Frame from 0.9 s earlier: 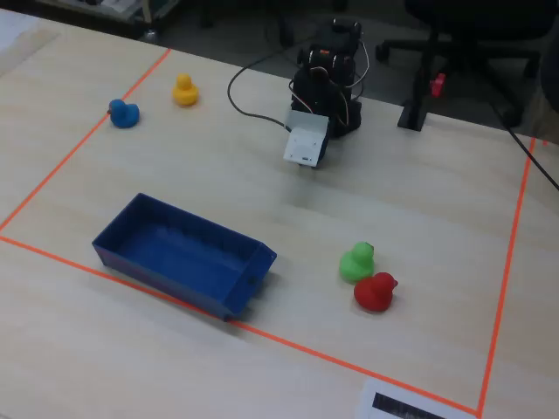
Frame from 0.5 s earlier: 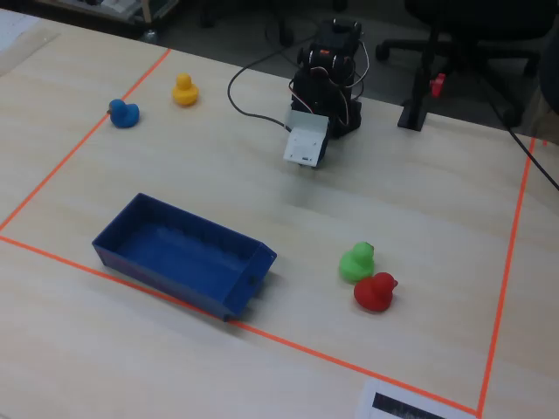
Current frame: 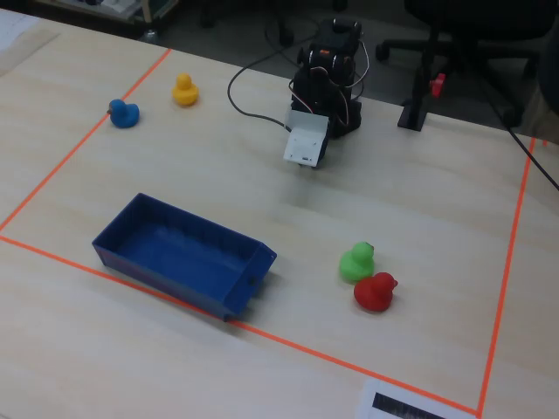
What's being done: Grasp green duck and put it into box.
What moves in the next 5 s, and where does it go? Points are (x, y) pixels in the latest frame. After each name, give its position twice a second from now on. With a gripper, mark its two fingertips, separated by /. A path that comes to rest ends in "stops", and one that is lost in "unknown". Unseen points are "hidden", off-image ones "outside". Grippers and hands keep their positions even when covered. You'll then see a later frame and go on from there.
gripper: (303, 167)/(308, 168) (303, 167)/(308, 168) (303, 167)/(308, 168) (303, 166)/(304, 167) (305, 157)/(306, 158) (307, 157)/(329, 158) (322, 203)/(353, 200) (335, 242)/(368, 239) (353, 259)/(385, 255) (348, 272)/(380, 269) (343, 270)/(366, 268)

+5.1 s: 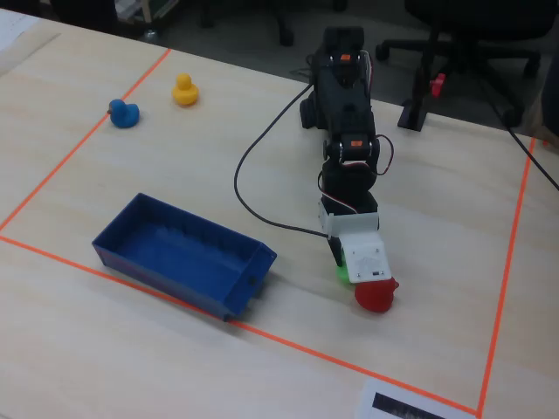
green rubber duck: (354, 265) (324, 251) (270, 256) (216, 262) (190, 268) stops
gripper: (342, 270)/(365, 268) (321, 252)/(329, 252) (243, 223)/(250, 225) (191, 255)/(198, 258) (184, 260)/(199, 267) (182, 252)/(230, 275) (167, 169)/(219, 196) (261, 100)/(262, 101) (287, 139)/(287, 139) (299, 169)/(299, 169) (304, 167)/(304, 167)

